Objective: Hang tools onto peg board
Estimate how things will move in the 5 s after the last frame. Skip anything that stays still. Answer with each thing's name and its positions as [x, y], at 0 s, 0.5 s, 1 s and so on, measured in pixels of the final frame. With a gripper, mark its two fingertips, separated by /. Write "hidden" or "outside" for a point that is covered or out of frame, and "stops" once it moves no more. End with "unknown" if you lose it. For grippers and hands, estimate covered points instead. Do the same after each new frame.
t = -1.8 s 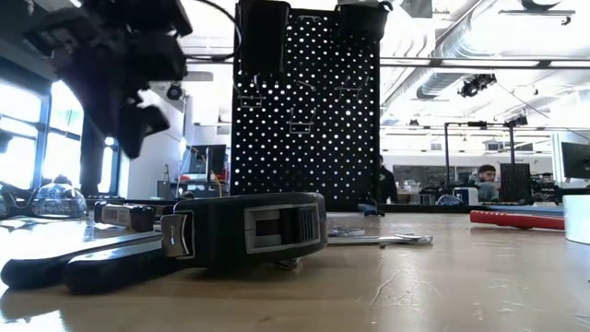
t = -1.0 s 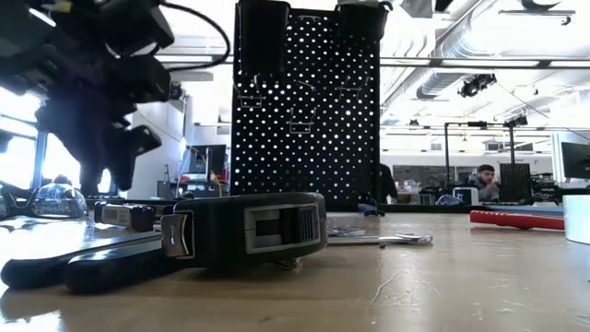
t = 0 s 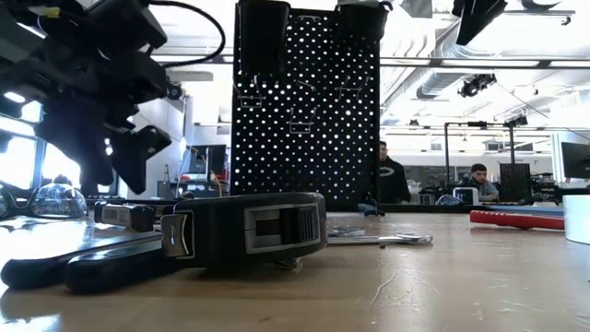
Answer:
black and silver wire stripper: [135, 216] [135, 216] [138, 216] [165, 190] [191, 165] [216, 126] [231, 104] [231, 114] [230, 116] [230, 113] [233, 109]
robot's left gripper: [140, 190]/[108, 184] [135, 209]/[88, 202] [137, 220]/[113, 220] [119, 218]/[108, 218] [154, 178]/[144, 178] [194, 129]/[186, 129] [207, 116]/[199, 118] [207, 121]/[199, 125] [204, 123]/[196, 126] [207, 118]/[199, 122] [219, 108]/[212, 113]
robot's right gripper: [476, 27]/[462, 52] [465, 32]/[454, 54] [450, 27]/[443, 49] [425, 12]/[421, 37] [406, 22]/[404, 50] [368, 50]/[366, 77] [346, 103]/[344, 115] [343, 149]/[340, 148] outside/[404, 7] [467, 76]/[472, 87] [362, 67]/[373, 80]

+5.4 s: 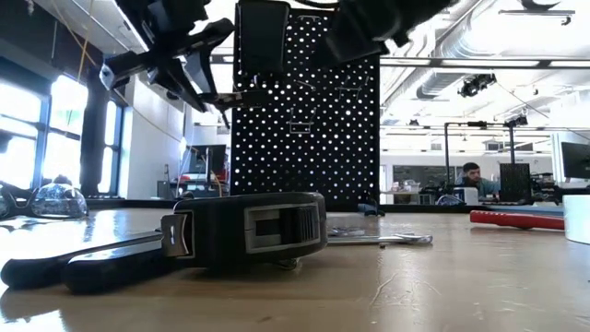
black and silver wire stripper: [234, 101] [221, 113] [220, 112] [219, 112] [220, 111] [225, 110] [229, 109] [239, 111] [276, 101] [329, 82] [358, 73]
robot's left gripper: [215, 105]/[207, 109] [200, 113]/[190, 117] [197, 113]/[188, 117] [197, 113]/[187, 117] [196, 113]/[186, 117] [198, 113]/[188, 116] [200, 108]/[190, 112] [215, 82]/[206, 86] [219, 78]/[204, 83] [215, 66]/[198, 72] [186, 57]/[168, 60]
robot's right gripper: [306, 73]/[321, 72] [249, 91]/[268, 83] [231, 115]/[247, 108] [230, 124]/[243, 119] [224, 121]/[230, 120] [235, 126]/[235, 126] [239, 129]/[240, 129] [252, 134]/[252, 134] [278, 140]/[278, 140] [350, 120]/[350, 120] [391, 59]/[392, 59]

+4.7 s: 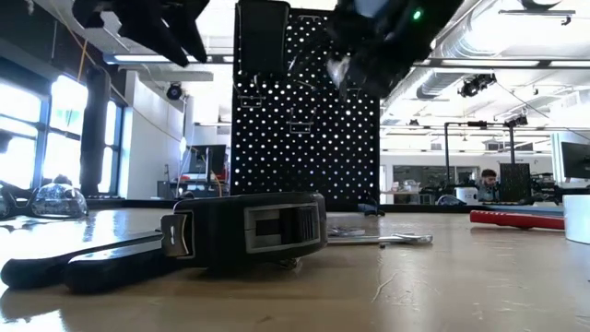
black and silver wire stripper: [350, 74] [364, 72] [377, 70] [380, 81] [373, 83] [371, 87] [371, 89] [370, 87] [372, 84] [374, 87] [373, 92]
robot's left gripper: [204, 60]/[187, 64] [176, 70]/[158, 73] [179, 76]/[162, 80] [185, 71]/[168, 74] stops
robot's right gripper: [373, 88]/[373, 88] [409, 57]/[409, 57] [385, 94]/[385, 94] [386, 102]/[386, 102] [385, 98]/[385, 98] [383, 105]/[383, 105] [384, 107]/[385, 107] [382, 106]/[382, 106] [388, 98]/[388, 98] [387, 103]/[387, 103] [385, 108]/[385, 108]

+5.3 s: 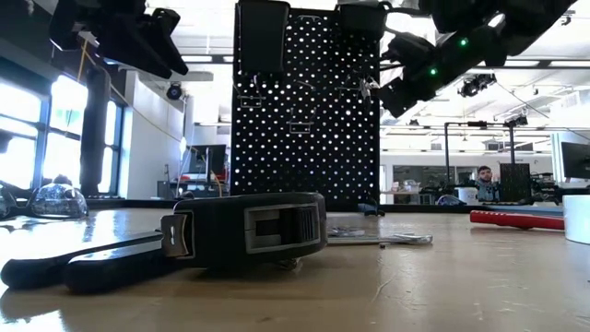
robot's left gripper: [187, 71]/[172, 75] [188, 70]/[174, 74] [187, 72]/[172, 76] [149, 96]/[129, 97] [121, 94]/[95, 90] [165, 159]/[142, 166] [201, 215]/[184, 225] [195, 239]/[193, 240] [197, 207]/[196, 207] [199, 206]/[197, 206] [204, 208]/[186, 216]
robot's right gripper: [384, 110]/[384, 110] [383, 116]/[387, 114] [385, 111]/[396, 104] [394, 91]/[407, 83] [401, 101]/[404, 105] [406, 145]/[401, 153] [375, 147]/[375, 156] [372, 144]/[373, 153] [360, 121]/[362, 133] [303, 127]/[312, 134] [226, 196]/[243, 195]

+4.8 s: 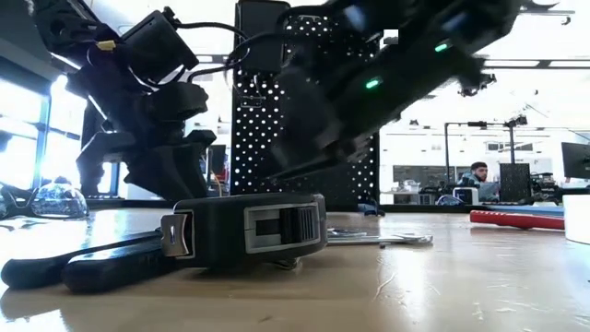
robot's left gripper: [207, 203]/[195, 209] [198, 223]/[182, 228] [200, 225]/[200, 225] [203, 216]/[201, 217] [213, 216]/[195, 224] [214, 217]/[201, 223] [202, 231]/[199, 231] [198, 233]/[197, 234] [196, 217]/[195, 218] [209, 196]/[208, 197] [208, 188]/[207, 188]
robot's right gripper: [253, 182]/[270, 184] [220, 229]/[234, 226] [234, 242]/[237, 241] [236, 244]/[238, 243] [229, 233]/[231, 233] [211, 200]/[211, 200] [199, 177]/[199, 177] [228, 202]/[228, 202] [232, 205]/[243, 201] [242, 210]/[252, 206] [248, 211]/[249, 210]

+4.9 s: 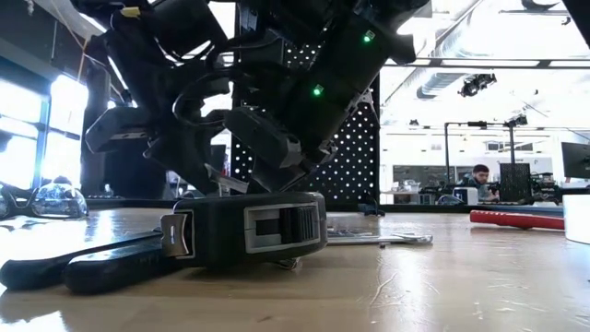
silver combination wrench: [239, 185] [242, 170] [264, 46] hidden hidden hidden hidden [415, 23] [392, 53] [371, 84] [362, 101]
robot's left gripper: [209, 190]/[208, 190] [219, 124]/[210, 125] [198, 46]/[189, 43] [171, 16]/[161, 11] [163, 11]/[153, 5] [163, 10]/[153, 5] [167, 4]/outside outside outside [183, 11]/[174, 6] [185, 8]/[176, 3]
robot's right gripper: [248, 211]/[250, 210] [243, 191]/[243, 190] [261, 67]/[261, 67] outside outside outside outside [406, 29]/[406, 29] [381, 71]/[381, 71] [362, 98]/[362, 98] [352, 115]/[352, 115]

